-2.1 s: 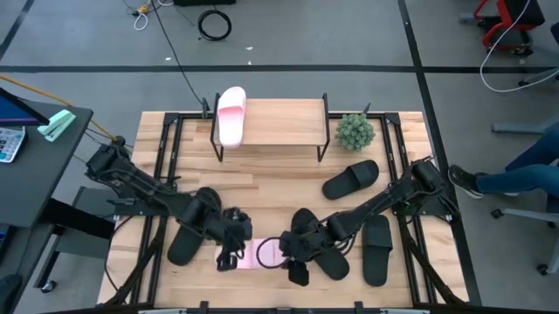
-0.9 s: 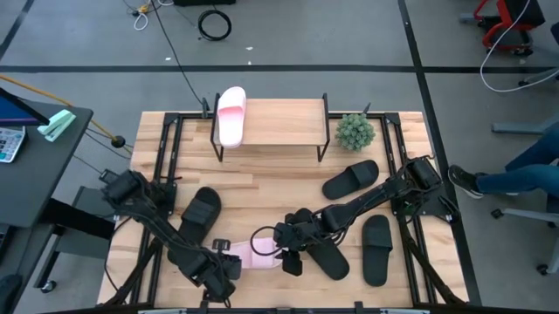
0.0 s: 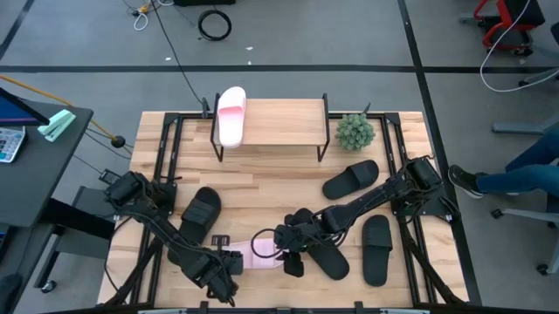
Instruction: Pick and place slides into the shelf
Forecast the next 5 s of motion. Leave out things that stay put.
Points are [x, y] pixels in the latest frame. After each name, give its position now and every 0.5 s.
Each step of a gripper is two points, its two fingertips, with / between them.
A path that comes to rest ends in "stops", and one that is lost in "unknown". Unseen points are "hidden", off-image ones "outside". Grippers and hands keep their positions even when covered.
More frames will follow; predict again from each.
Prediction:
pink slide: [250, 254] [250, 254] [250, 254] [256, 244] [265, 209] [273, 161] [270, 139] [263, 123] stops
robot's left gripper: [228, 263]/[228, 270] [229, 261]/[228, 272] [231, 257]/[232, 264] [239, 258]/[239, 259] [244, 251]/[244, 251] [260, 198]/[261, 199] [259, 142]/[260, 142] [264, 137]/[265, 138] [265, 139]/[269, 142] [268, 144]/[275, 149] [264, 148]/[266, 152]
robot's right gripper: [276, 260]/[277, 249] [276, 260]/[277, 249] [277, 260]/[277, 249] [281, 269]/[281, 258] [312, 301]/[309, 289] [318, 307]/[314, 294] [320, 306]/[316, 294] [316, 302]/[312, 290] [316, 301]/[312, 289] [311, 287]/[309, 275] [307, 229]/[310, 218]

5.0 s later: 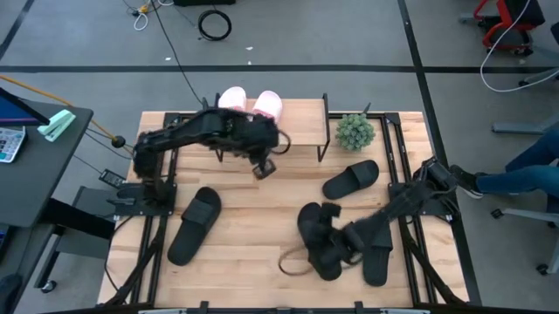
robot's left gripper: [264, 148]/[266, 152] [259, 160]/[259, 162] [258, 159]/[258, 160] [258, 156]/[258, 157] [258, 155]/[258, 157] [258, 158]/[258, 159] [258, 171]/[258, 172] [254, 194]/[254, 194] [256, 171]/[256, 172] stops
robot's right gripper: [307, 229]/[310, 218] [294, 155]/[295, 154] [281, 132]/[281, 132] [283, 110]/[283, 110] [271, 108]/[271, 108] [280, 112]/[280, 112] [289, 146]/[289, 146] [333, 194]/[333, 194] [341, 198]/[342, 197] [339, 198]/[341, 195] [346, 188]/[352, 180]

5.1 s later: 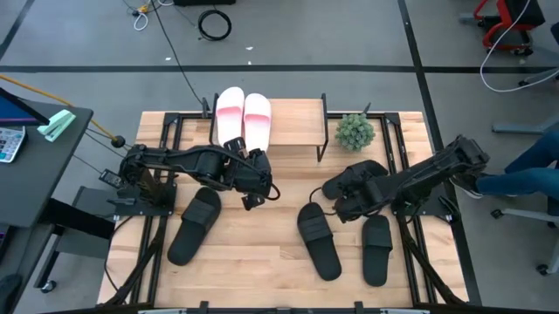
black slide: [351, 179] [351, 179] [350, 181] [350, 185] [349, 189] [338, 171] [324, 147] [311, 124] [307, 114] [311, 111] [311, 117]
robot's right gripper: [350, 184]/[357, 176] [352, 178]/[359, 172] [367, 175]/[374, 169] [368, 172]/[369, 170] [362, 177]/[362, 177] [341, 198]/[341, 198] [321, 172]/[321, 172] [322, 113]/[322, 113] [319, 103]/[319, 103] [321, 102]/[321, 102] [320, 108]/[320, 107]

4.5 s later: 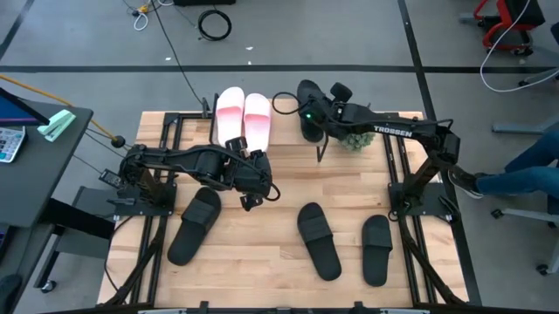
black slide: [376, 249] [376, 249] [376, 249] [376, 249] [376, 249] [376, 249] [376, 249] [376, 249] [376, 245] [375, 237] [369, 237]
robot's left gripper: [258, 169]/[258, 170] [258, 169]/[258, 170] [258, 169]/[258, 170] [257, 174]/[257, 175] [257, 177]/[257, 177] [257, 178]/[257, 179] [256, 186]/[256, 187] [257, 187]/[258, 188] [258, 187]/[258, 188] [258, 184]/[258, 185] [258, 181]/[258, 183]
robot's right gripper: [321, 102]/[321, 102] [320, 108]/[320, 107] [318, 110]/[320, 108] [319, 112]/[323, 107] [320, 121]/[324, 116] [333, 184]/[336, 178] [380, 248]/[383, 241] [383, 248]/[386, 240] [379, 245]/[382, 235] [377, 229]/[379, 221] [371, 222]/[371, 221]

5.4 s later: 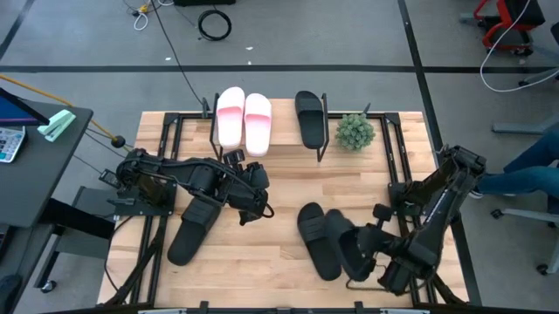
black slide: [348, 245] [319, 191] [290, 136] [286, 106] [280, 108] [286, 110] [290, 113] [292, 116] stops
robot's left gripper: [258, 182]/[258, 183] [258, 182]/[259, 183] [258, 182]/[258, 183] [254, 178]/[254, 180] [254, 178]/[254, 180] [254, 179]/[254, 179] [254, 179]/[254, 179] [254, 178]/[254, 180] [254, 179]/[254, 181] [248, 207]/[248, 207] [239, 240]/[239, 240]
robot's right gripper: [350, 226]/[350, 226] [326, 174]/[326, 173] [291, 122]/[291, 122] [290, 91]/[290, 90] [285, 95]/[285, 94] [292, 97]/[292, 96] [293, 106]/[293, 105] [291, 107]/[293, 102] [300, 117]/[303, 111] [324, 230]/[322, 225] [335, 249]/[333, 244]

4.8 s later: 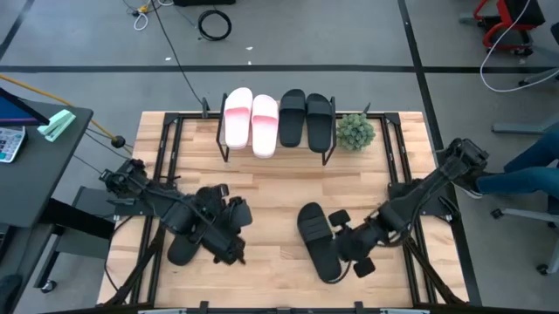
large black slide: [195, 226] [195, 226] [195, 226] [194, 226] [194, 225] [199, 225] [235, 214] [271, 189] [277, 187] [285, 188] [286, 188]
robot's left gripper: [243, 220]/[244, 221] [230, 269]/[230, 272] [212, 250]/[211, 258] [184, 217]/[185, 225] [196, 211]/[196, 217] [201, 212]/[202, 214] [242, 198]/[242, 199] [273, 174]/[273, 175] [279, 170]/[281, 174] [289, 180]/[292, 190] [270, 232]/[270, 233]

